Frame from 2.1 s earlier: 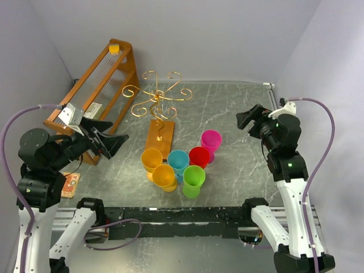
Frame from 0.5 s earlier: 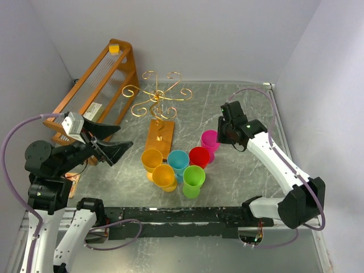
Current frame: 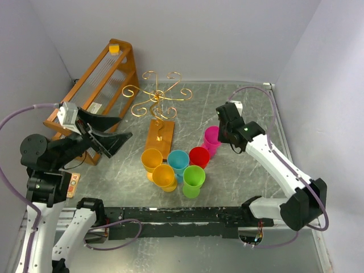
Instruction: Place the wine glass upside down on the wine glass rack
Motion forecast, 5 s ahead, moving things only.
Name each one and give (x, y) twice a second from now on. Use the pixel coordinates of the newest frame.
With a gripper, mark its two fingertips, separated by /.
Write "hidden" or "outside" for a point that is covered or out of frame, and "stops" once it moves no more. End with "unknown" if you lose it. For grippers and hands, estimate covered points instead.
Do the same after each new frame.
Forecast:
pink wine glass: (212, 140) (227, 108) (235, 88) (230, 92) (223, 91) (212, 89) (207, 85) (203, 83) (202, 87) (198, 91) (193, 92)
robot's left gripper: (120, 118)/(130, 131) (131, 94)/(135, 99) (179, 90)/(184, 90) (197, 86)/(204, 84) (199, 77)/(203, 74) (198, 75)/(200, 71) (197, 76)/(198, 71) (194, 71)/(195, 69) (194, 70)/(194, 69) (194, 72)/(194, 72) (188, 75)/(188, 75)
robot's right gripper: (223, 137)/(223, 137) (240, 110)/(241, 111) (250, 95)/(251, 95) (248, 98)/(249, 98) (239, 98)/(240, 98) (229, 94)/(229, 94) (225, 89)/(225, 89) (217, 91)/(218, 91) (214, 98)/(214, 98) (210, 108)/(216, 105) (223, 112)/(237, 106)

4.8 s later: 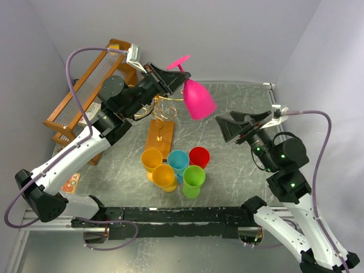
pink wine glass: (195, 92) (191, 90) (195, 93) (197, 97) (197, 98) (204, 98) (207, 93) (193, 80) (177, 75) (172, 84) (179, 86)
robot's left gripper: (189, 74)/(189, 74) (189, 73)/(189, 73) (200, 82)/(200, 82) (203, 88)/(203, 88) (203, 92)/(203, 92) (194, 88)/(201, 102) (156, 91)/(170, 103) (108, 109)/(126, 113) (95, 118)/(114, 118) (93, 120)/(113, 120) (93, 122)/(113, 122)
robot's right gripper: (217, 116)/(230, 111) (221, 90)/(234, 88) (207, 83)/(215, 84) (211, 81)/(214, 84) (206, 80)/(207, 82) (208, 83)/(209, 83) (208, 82)/(209, 83) (191, 66)/(191, 66) (171, 64)/(171, 64) (166, 73)/(166, 73) (174, 76)/(175, 77)

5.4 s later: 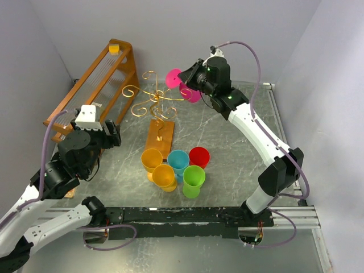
pink wine glass: (185, 88) (185, 84) (179, 85) (172, 88) stops
red wine glass: (198, 160) (198, 160) (198, 160) (198, 160) (198, 160) (198, 160) (198, 160) (200, 160) (201, 161) (206, 146) (218, 118)
robot's left gripper: (99, 123)/(119, 124) (104, 123)/(123, 125) (107, 123)/(126, 126) (111, 124)/(130, 128) (119, 127)/(137, 132) (121, 134)/(138, 138) (124, 137)/(140, 140) (123, 139)/(138, 142) (122, 138)/(137, 141) (121, 135)/(137, 140) (127, 131)/(141, 139)
robot's right gripper: (180, 75)/(180, 75) (181, 71)/(181, 71) (175, 70)/(176, 71) (172, 66)/(183, 71) (189, 75)/(202, 79) (205, 122)/(219, 124) (208, 149)/(220, 150) (209, 158)/(218, 159) (209, 159)/(215, 160) (217, 145)/(218, 146) (229, 121)/(230, 121)

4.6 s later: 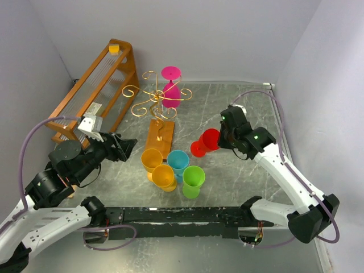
red wine glass: (208, 142) (221, 112) (219, 93) (208, 87) (197, 90) (193, 91) (191, 92) (189, 93) (186, 102) (185, 108) (187, 110)
robot's left gripper: (121, 134)/(136, 139) (131, 130)/(145, 138) (150, 110)/(161, 117) (169, 94)/(175, 94) (178, 84)/(182, 81) (181, 76)/(181, 74) (181, 74)/(182, 74) (180, 74)/(181, 74) (183, 90)/(183, 91) (189, 96)/(190, 97) (192, 101)/(193, 102)
robot's right gripper: (219, 142)/(219, 142) (233, 116)/(234, 116) (234, 97)/(235, 97) (224, 90)/(224, 90) (212, 91)/(213, 91) (204, 98)/(204, 97) (203, 101)/(204, 101) (213, 114)/(225, 107) (224, 107)/(235, 100) (202, 93)/(206, 96) (202, 86)/(202, 93)

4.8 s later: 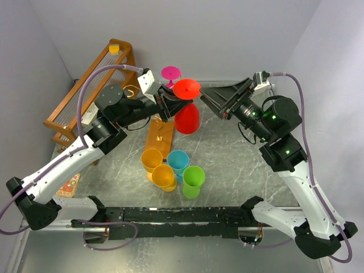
red wine glass: (187, 109) (187, 111) (187, 115) (188, 118) (194, 112) (206, 101) (205, 93) (194, 91) (187, 94) (185, 98) (190, 102)
robot's left gripper: (191, 98)/(192, 100) (193, 102)/(193, 104) (191, 107)/(192, 108) (192, 110)/(193, 111) (190, 107)/(195, 117) (174, 102)/(182, 116) (149, 103)/(159, 117) (144, 108)/(155, 122) stops
robot's right gripper: (201, 88)/(202, 95) (201, 88)/(201, 92) (197, 92)/(198, 94) (193, 98)/(194, 101) (197, 100)/(197, 100) (212, 91)/(212, 92) (200, 80)/(200, 81) (190, 80)/(190, 80) (181, 83)/(182, 84) (180, 88)/(180, 89) (183, 92)/(184, 92)

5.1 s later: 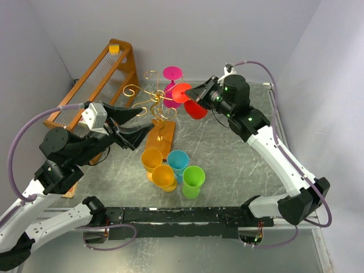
red wine glass: (191, 103) (195, 101) (191, 105) (185, 105) stops
blue wine glass: (179, 164) (179, 164) (179, 164) (179, 164) (179, 164) (179, 163) (179, 163) (180, 161) (186, 150) (203, 138) (227, 119)
robot's left gripper: (142, 108)/(154, 123) (143, 108)/(154, 122) (144, 108)/(155, 122) (144, 108)/(156, 122) (147, 107)/(159, 121) (147, 106)/(159, 118) (146, 106)/(158, 117) (149, 107)/(161, 118) (149, 107)/(161, 118) (149, 105)/(164, 118) (158, 100)/(171, 107)
robot's right gripper: (186, 92)/(187, 92) (190, 89)/(191, 89) (188, 88)/(190, 90) (185, 84)/(195, 90) (203, 105)/(217, 107) (193, 151)/(206, 149) (183, 157)/(191, 155) (186, 153)/(188, 153) (194, 145)/(195, 145) (216, 134)/(217, 134) (245, 122)/(245, 123)

